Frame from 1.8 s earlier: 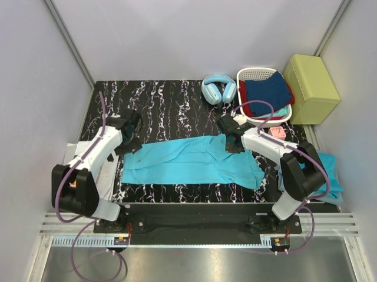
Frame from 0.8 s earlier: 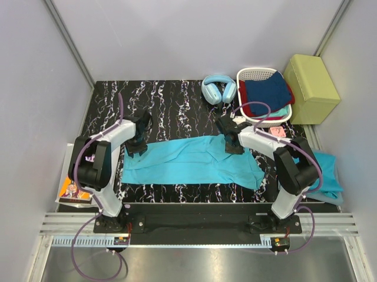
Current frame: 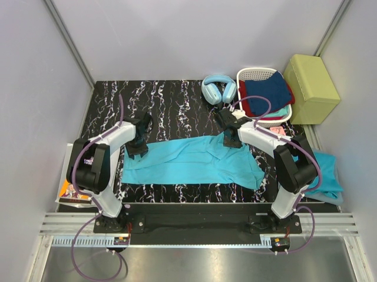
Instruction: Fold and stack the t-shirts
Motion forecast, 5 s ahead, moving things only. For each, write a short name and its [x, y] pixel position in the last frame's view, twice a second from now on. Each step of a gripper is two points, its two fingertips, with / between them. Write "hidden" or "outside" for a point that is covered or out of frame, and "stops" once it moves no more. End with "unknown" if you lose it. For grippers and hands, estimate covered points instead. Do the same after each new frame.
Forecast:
robot's left gripper: [134, 158]/[141, 156] [134, 158]/[141, 156] [134, 158]/[141, 156] [135, 159]/[142, 157] [136, 159]/[143, 157] [136, 159]/[143, 157] [138, 159]/[145, 158] [139, 160]/[147, 158] [141, 161]/[148, 160] [142, 151]/[149, 150] [139, 154]/[147, 152]
robot's right gripper: [231, 145]/[235, 146] [231, 145]/[236, 145] [229, 144]/[234, 145] [230, 147]/[235, 149] [230, 150]/[234, 151] [232, 152]/[232, 152] [239, 146]/[239, 146] [243, 156]/[243, 156] [245, 172]/[245, 172] [227, 138]/[234, 140] [229, 148]/[236, 150]

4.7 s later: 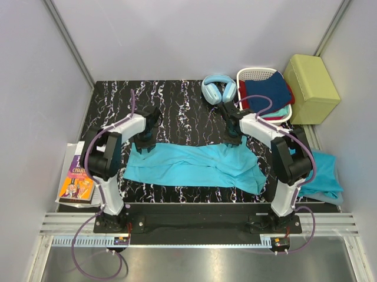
turquoise t-shirt: [197, 166] [197, 166] [197, 166] [197, 166] [197, 166] [196, 166] [194, 166] [186, 155] [185, 149] [186, 146] [187, 146]
robot's left gripper: [141, 153]/[148, 151] [137, 154]/[148, 151] [137, 167]/[149, 164] [139, 167]/[150, 165] [141, 167]/[150, 165] [149, 165]/[149, 165] [151, 173]/[151, 173] [155, 182]/[155, 182] [172, 178]/[173, 178] [188, 177]/[188, 177] [182, 165]/[197, 170]
robot's right gripper: [228, 145]/[232, 146] [229, 150]/[238, 152] [231, 159]/[241, 161] [231, 163]/[241, 165] [228, 165]/[238, 168] [229, 166]/[230, 166] [229, 159]/[230, 159] [211, 125]/[211, 126] [199, 123]/[199, 123] [190, 125]/[191, 125] [187, 120]/[198, 122]

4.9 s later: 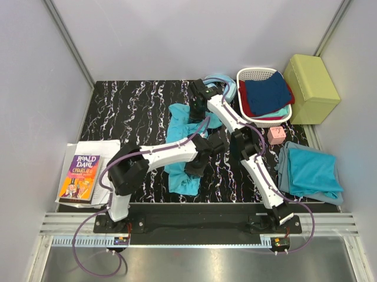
turquoise t-shirt: [187, 146] [187, 146] [187, 146] [187, 146] [187, 146] [188, 145] [185, 139] [180, 140] [179, 142] stops
robot's left gripper: [190, 175]/[193, 177] [166, 143]/[188, 147] [148, 147]/[169, 147] [161, 134]/[176, 134] [173, 135]/[180, 135] [181, 134]/[182, 134] [179, 121]/[180, 121] [160, 127]/[175, 125] [141, 137]/[159, 134] [161, 121]/[172, 120] [172, 121]/[177, 121]
robot's right gripper: [189, 124]/[192, 124] [191, 102]/[208, 104] [203, 156]/[221, 154] [192, 138]/[209, 137] [195, 134]/[213, 134] [200, 135]/[218, 134] [205, 136]/[223, 135] [205, 143]/[224, 142] [203, 176]/[222, 173] [197, 163]/[216, 161] [201, 162]/[220, 159]

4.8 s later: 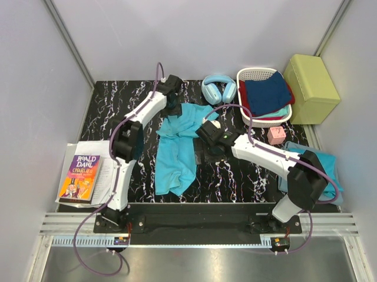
turquoise t-shirt: [178, 143] [178, 143] [175, 139] [172, 137] [171, 136] [171, 136] [171, 136] [171, 136] [171, 136] [172, 137] [174, 139]
robot's left gripper: [168, 118]/[177, 117] [176, 120]/[176, 120] [170, 111]/[171, 111] [164, 108]/[169, 106] [153, 95]/[171, 91] [152, 146]/[172, 145] [135, 149]/[156, 145] [134, 156]/[155, 152] [132, 161]/[154, 156] stops
robot's right gripper: [199, 162]/[218, 160] [202, 158]/[221, 155] [205, 158]/[225, 155] [209, 161]/[229, 159] [208, 162]/[228, 159] [200, 175]/[219, 171] [190, 189]/[208, 183] [182, 182]/[200, 177] [183, 183]/[199, 178] [191, 183]/[200, 180] [202, 186]/[202, 186]

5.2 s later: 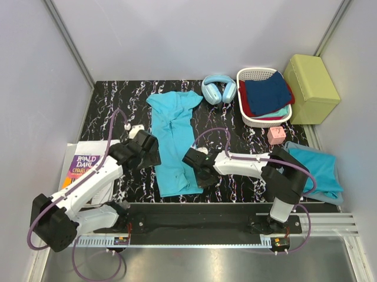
robot's left gripper: [135, 165]/[156, 161] [151, 181]/[171, 182] [158, 192]/[178, 196] [154, 198]/[174, 200] [146, 200]/[167, 201] [150, 182]/[173, 181] [145, 147]/[165, 142] [155, 120]/[172, 118] [151, 121]/[166, 119] [160, 118]/[172, 116] [167, 113]/[171, 112]
robot's right gripper: [203, 187]/[203, 187] [204, 188]/[204, 188] [208, 190]/[208, 190] [210, 192]/[210, 192] [212, 194]/[212, 194] [205, 183]/[221, 179] [194, 137]/[211, 136] [186, 116]/[199, 115] [188, 122]/[191, 122] [191, 121]/[191, 121] [191, 119]/[191, 119]

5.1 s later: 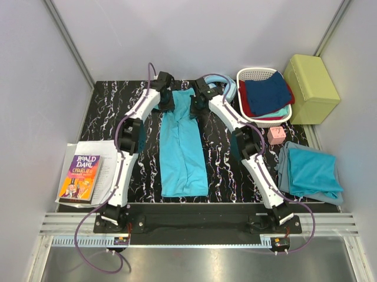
robot's left gripper: [167, 112]/[172, 111] [162, 109]/[172, 106] [160, 104]/[178, 100] [155, 157]/[172, 156] [153, 173]/[169, 174] [155, 185]/[171, 185] [158, 187]/[173, 188] [159, 188]/[173, 189] [161, 189]/[171, 189] [163, 189]/[169, 190] [157, 192]/[171, 193]
robot's right gripper: [191, 118]/[191, 118] [193, 114]/[195, 114] [184, 113]/[200, 114] [200, 144]/[217, 144] [205, 177]/[219, 175] [203, 180]/[218, 178] [201, 179]/[215, 177] [203, 187]/[212, 185] [205, 188]/[209, 187] [206, 188]/[206, 188] [206, 188]/[206, 188]

